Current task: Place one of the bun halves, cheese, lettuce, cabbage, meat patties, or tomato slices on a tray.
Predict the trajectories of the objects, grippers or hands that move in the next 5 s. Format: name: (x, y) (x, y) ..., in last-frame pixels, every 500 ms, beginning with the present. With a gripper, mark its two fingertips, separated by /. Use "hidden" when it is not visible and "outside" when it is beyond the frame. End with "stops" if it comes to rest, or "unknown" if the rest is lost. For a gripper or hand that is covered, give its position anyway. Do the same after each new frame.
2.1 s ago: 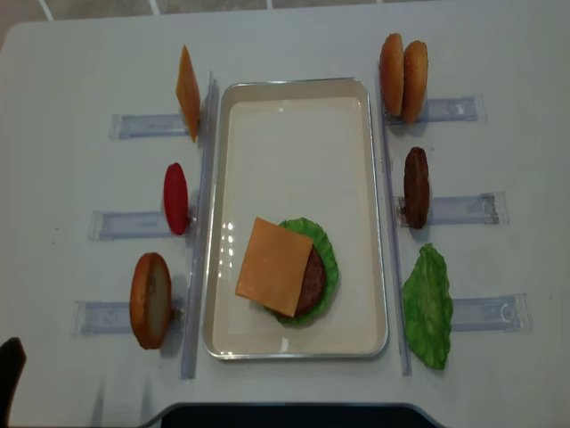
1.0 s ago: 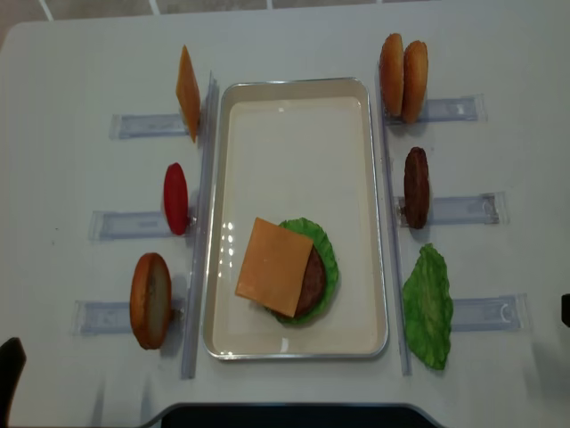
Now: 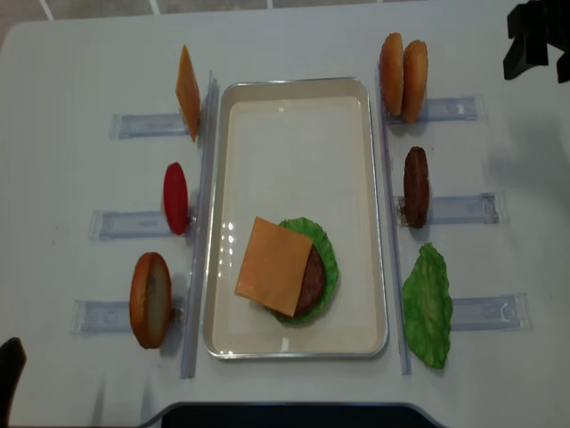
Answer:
sesame top bun half: (392, 74) (392, 74) (392, 74) (392, 74) (392, 74) (391, 74) (390, 74) (390, 73) (392, 72) (391, 71) (374, 83)
right black gripper: (508, 78)/(561, 81) (445, 52)/(497, 54) (382, 26)/(432, 27) (368, 43)/(416, 41) (367, 54)/(413, 49) (370, 62)/(410, 56) (374, 69)/(407, 64) (381, 69)/(402, 65) (384, 67)/(403, 64) (384, 61)/(404, 59) (367, 69)/(391, 67)

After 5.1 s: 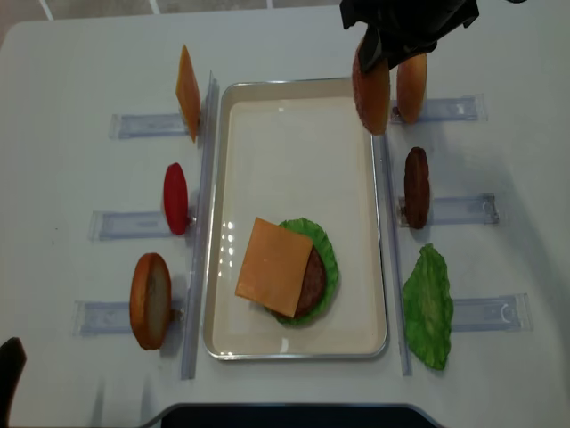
sesame top bun half: (371, 85) (330, 152) (284, 242) (273, 245) (269, 259) (269, 261) (273, 264) (279, 266) (287, 267) stops
right black gripper: (364, 70)/(388, 69) (327, 138)/(349, 139) (285, 229)/(302, 232) (274, 231)/(291, 234) (269, 243)/(286, 245) (269, 246)/(290, 249) (271, 248)/(301, 253) (281, 241)/(320, 249) (323, 212)/(363, 225) (421, 183)/(458, 200) (517, 172)/(550, 190)

